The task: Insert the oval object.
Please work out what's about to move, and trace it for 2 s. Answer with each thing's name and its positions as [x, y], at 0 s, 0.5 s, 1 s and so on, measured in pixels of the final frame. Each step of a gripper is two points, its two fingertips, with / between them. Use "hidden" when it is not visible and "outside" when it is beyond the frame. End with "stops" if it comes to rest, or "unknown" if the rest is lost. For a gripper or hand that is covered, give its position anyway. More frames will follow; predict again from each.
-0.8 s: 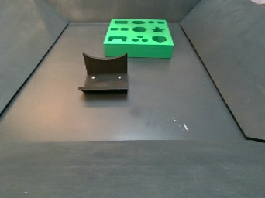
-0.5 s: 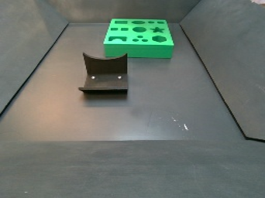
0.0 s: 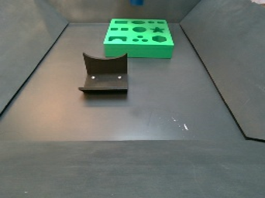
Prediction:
blue oval peg: [137, 1] [136, 7] [138, 10] [140, 13] [142, 15]
robot gripper: outside [129, 2]/[144, 2] [131, 5]/[146, 7] [133, 9]/[148, 11] [134, 12]/[149, 14]

